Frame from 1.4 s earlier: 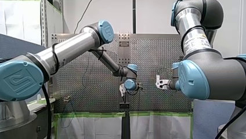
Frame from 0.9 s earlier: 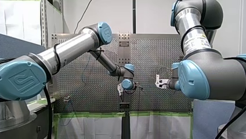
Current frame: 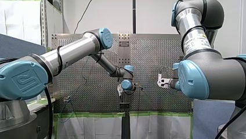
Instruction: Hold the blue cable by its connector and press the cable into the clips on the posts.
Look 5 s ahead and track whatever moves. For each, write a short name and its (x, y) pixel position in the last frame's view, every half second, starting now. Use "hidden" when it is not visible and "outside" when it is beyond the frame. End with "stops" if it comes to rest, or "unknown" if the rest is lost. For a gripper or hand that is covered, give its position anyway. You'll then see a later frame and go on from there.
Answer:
robot's left gripper: (134, 87) (132, 89) (134, 92) (139, 84) (144, 86) (145, 86) (143, 87) (141, 90) (141, 90) (141, 90) (142, 87)

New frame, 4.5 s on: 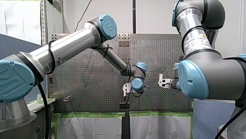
robot's left gripper: (141, 90) (142, 87) (140, 78) (134, 70) (131, 64) (126, 59) (120, 55) (114, 54) (112, 58) stops

